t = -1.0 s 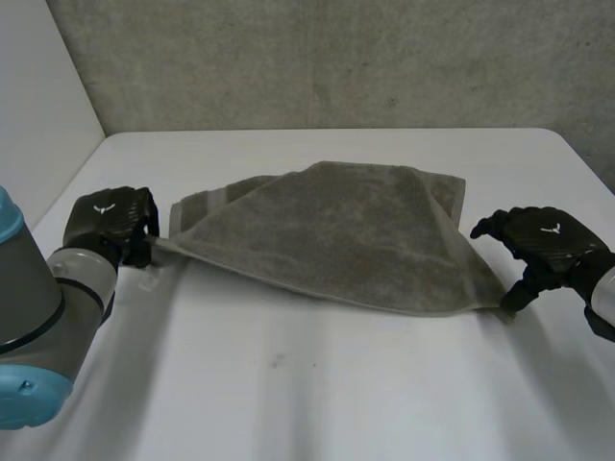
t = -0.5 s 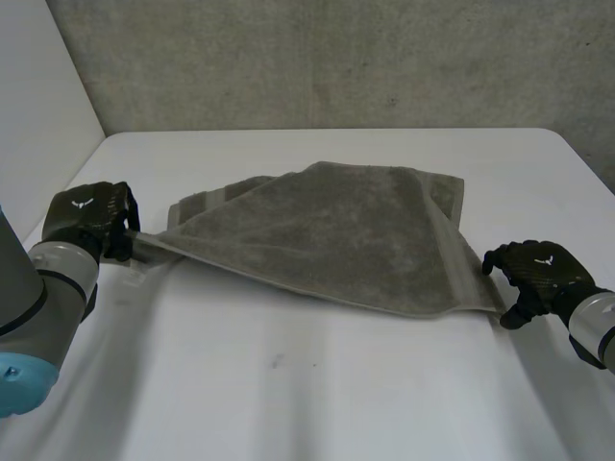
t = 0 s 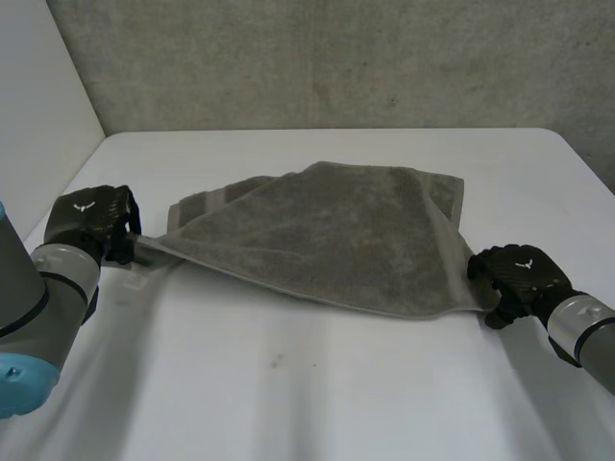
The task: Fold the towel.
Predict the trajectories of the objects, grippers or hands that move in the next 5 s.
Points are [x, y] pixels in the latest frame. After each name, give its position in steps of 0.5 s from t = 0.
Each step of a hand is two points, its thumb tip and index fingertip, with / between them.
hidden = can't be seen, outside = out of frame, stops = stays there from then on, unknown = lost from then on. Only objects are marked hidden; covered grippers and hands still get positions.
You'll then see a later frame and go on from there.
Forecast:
gray towel: [333, 236] [329, 213] [322, 283] [327, 126] [313, 151] [310, 265] [314, 290] [312, 281] [311, 281] [361, 286] [368, 292]
left hand: [130, 248]/[137, 232] [121, 226]/[130, 211] [92, 247]/[108, 232] outside [149, 243]/[156, 228] [103, 305]/[114, 286] [115, 286]/[126, 264] [157, 252]/[172, 195] [171, 266]/[174, 184] [175, 266]/[171, 177] [191, 262]/[190, 169]
right hand: [489, 322]/[472, 276] [529, 232]/[523, 217] [567, 224]/[551, 212] outside [469, 230]/[452, 210] [515, 280]/[493, 260] [501, 266]/[481, 246] [471, 232]/[448, 193] [508, 322]/[470, 258] [578, 305]/[554, 264] [508, 303]/[477, 254]

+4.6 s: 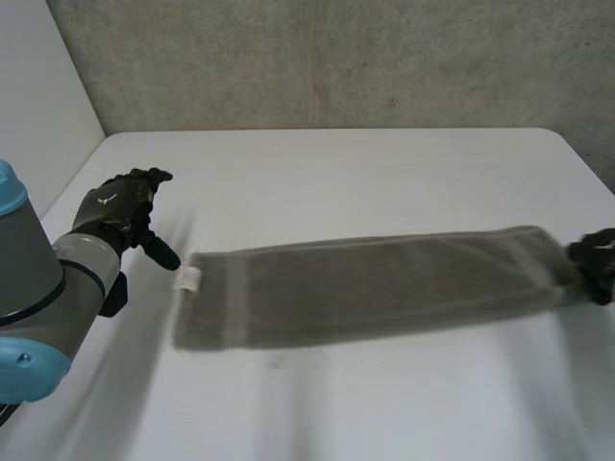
gray towel: [373, 287] [366, 293] [360, 299] [357, 302] [355, 305] [357, 305] [357, 305] [350, 308] [340, 312] [330, 316] [327, 318]
left hand: [176, 265]/[171, 176] [194, 261]/[195, 167] [213, 256]/[218, 158] [273, 303]/[290, 210] [231, 307]/[243, 210] [192, 270]/[192, 168] [209, 282]/[206, 182] [213, 277]/[210, 177] [221, 260]/[218, 159] [229, 243]/[226, 140] [251, 285]/[245, 191]
right hand: [594, 295]/[573, 261] [486, 305]/[453, 253] [379, 315]/[334, 244] [442, 317]/[408, 249] [390, 310]/[357, 256] [386, 332]/[353, 274] [463, 339]/[440, 286] [437, 337]/[412, 284] [396, 332]/[361, 262] [354, 326]/[309, 240] [356, 327]/[315, 245]

